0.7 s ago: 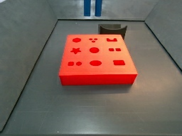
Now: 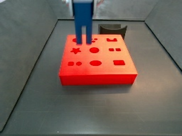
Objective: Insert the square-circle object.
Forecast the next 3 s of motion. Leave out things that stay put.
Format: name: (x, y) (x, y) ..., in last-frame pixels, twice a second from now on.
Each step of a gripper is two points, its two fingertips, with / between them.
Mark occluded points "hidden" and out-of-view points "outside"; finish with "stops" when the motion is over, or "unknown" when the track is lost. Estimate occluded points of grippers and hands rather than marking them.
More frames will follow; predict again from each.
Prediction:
blue two-pronged square-circle peg: (83, 22) (82, 37) (78, 42) (74, 47) (71, 50) (72, 54) (72, 56)
robot gripper: (72, 16)/(94, 16) (71, 34)/(92, 34) (68, 40)/(87, 39) (64, 45)/(83, 44) (61, 49)/(79, 49) (63, 54)/(80, 54) (64, 58)/(80, 59)

